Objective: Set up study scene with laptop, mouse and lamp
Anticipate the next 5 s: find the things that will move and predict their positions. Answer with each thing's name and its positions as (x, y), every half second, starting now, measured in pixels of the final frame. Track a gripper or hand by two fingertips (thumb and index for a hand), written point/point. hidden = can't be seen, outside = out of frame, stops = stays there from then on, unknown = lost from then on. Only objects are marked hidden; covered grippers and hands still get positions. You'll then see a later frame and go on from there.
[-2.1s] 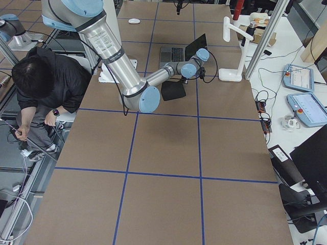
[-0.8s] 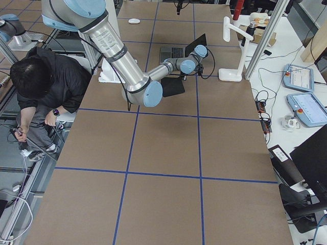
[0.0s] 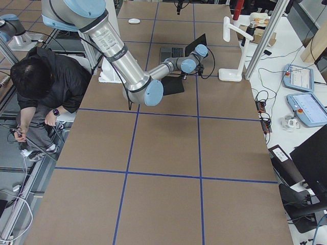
robot's left gripper: (180, 6)/(178, 13) (180, 6)/(178, 13) (180, 6)/(178, 13) (180, 6)/(178, 13) (180, 6)/(178, 13) (180, 6)/(178, 13) (179, 6)/(177, 13) (174, 5)/(172, 11) (163, 3)/(163, 8) (157, 2)/(157, 7) (155, 6)/(155, 10)
robot's right gripper: (180, 78)/(180, 78) (180, 78)/(180, 78) (180, 77)/(180, 77) (182, 74)/(181, 80) (183, 71)/(183, 81) (189, 71)/(189, 81) (200, 71)/(199, 82) (210, 81)/(208, 92) (209, 91)/(210, 102) (200, 95)/(201, 107) (196, 94)/(197, 106)

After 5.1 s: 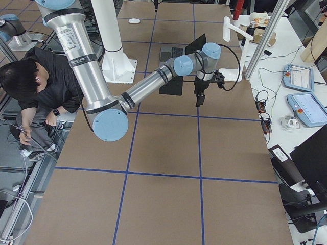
hand on the left: (30, 139)/(28, 144) (29, 138)/(30, 142) (29, 137)/(33, 139) (29, 137)/(35, 138) (29, 137)/(35, 138) (29, 138)/(36, 138) (30, 137)/(36, 138) (31, 136)/(37, 139) (33, 134)/(38, 138) (35, 132)/(40, 137) (37, 130)/(41, 137)
robot's left gripper: (155, 6)/(155, 11) (151, 13)/(151, 18) (145, 15)/(144, 20) (142, 13)/(141, 18) (141, 13)/(140, 18) (139, 13)/(137, 19) (136, 14)/(135, 20) (135, 14)/(134, 20) (135, 15)/(134, 20) stops
robot's right gripper: (195, 94)/(197, 106) (195, 94)/(197, 106) (193, 93)/(195, 105) (192, 92)/(193, 104) (190, 91)/(191, 102) (189, 90)/(190, 101) (188, 90)/(189, 101) stops

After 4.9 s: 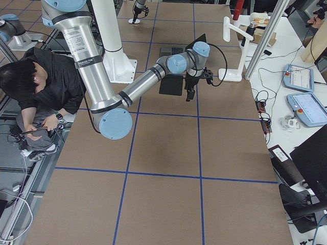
white computer mouse: (134, 21) (134, 21) (134, 21) (133, 22) (132, 22) (132, 26) (130, 30) (131, 33) (136, 40) (143, 49) hidden
robot's left gripper: (134, 16)/(132, 22) (134, 16)/(132, 22) (133, 18)/(132, 22) (132, 19)/(131, 22) (131, 19)/(130, 22) (129, 23)/(129, 25) (129, 29)/(128, 30) (130, 36)/(130, 36) (138, 43)/(139, 43) (145, 53)/(146, 54) (157, 64)/(159, 66)

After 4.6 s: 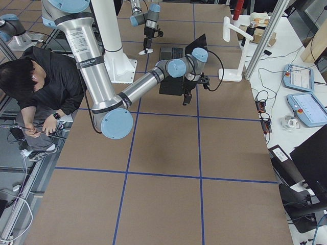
white computer mouse: (146, 52) hidden hidden hidden hidden hidden (173, 78) stops
hand on the left: (36, 131)/(39, 134) (34, 132)/(38, 135) (32, 133)/(36, 137) (31, 134)/(34, 138) stops
robot's left gripper: (148, 57)/(149, 58) (159, 66)/(161, 68) (163, 70)/(165, 74) (167, 74)/(168, 78) (170, 74)/(171, 79) (173, 75)/(173, 81) (172, 75)/(172, 81) (171, 75)/(171, 81) (170, 76)/(169, 82) (170, 75)/(169, 83) (171, 70)/(171, 79)

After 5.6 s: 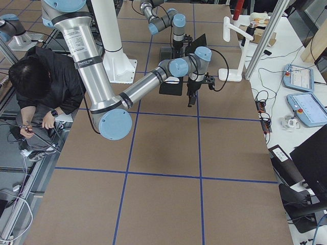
hand on the left: (32, 133)/(32, 136) (32, 132)/(33, 136) (32, 131)/(33, 135) (34, 129)/(36, 134) (37, 126)/(39, 133) outside outside outside outside outside outside
robot's left gripper: (177, 50)/(176, 57) (176, 29)/(174, 36) (182, 8)/(181, 14) outside/(184, 2) outside outside stops
robot's right gripper: (189, 96)/(190, 107) (191, 99)/(193, 109) (192, 105)/(193, 116) (194, 116)/(192, 129) (188, 132)/(185, 147) (178, 145)/(175, 162) (172, 152)/(168, 169) (170, 155)/(165, 173) (171, 158)/(167, 177) stops

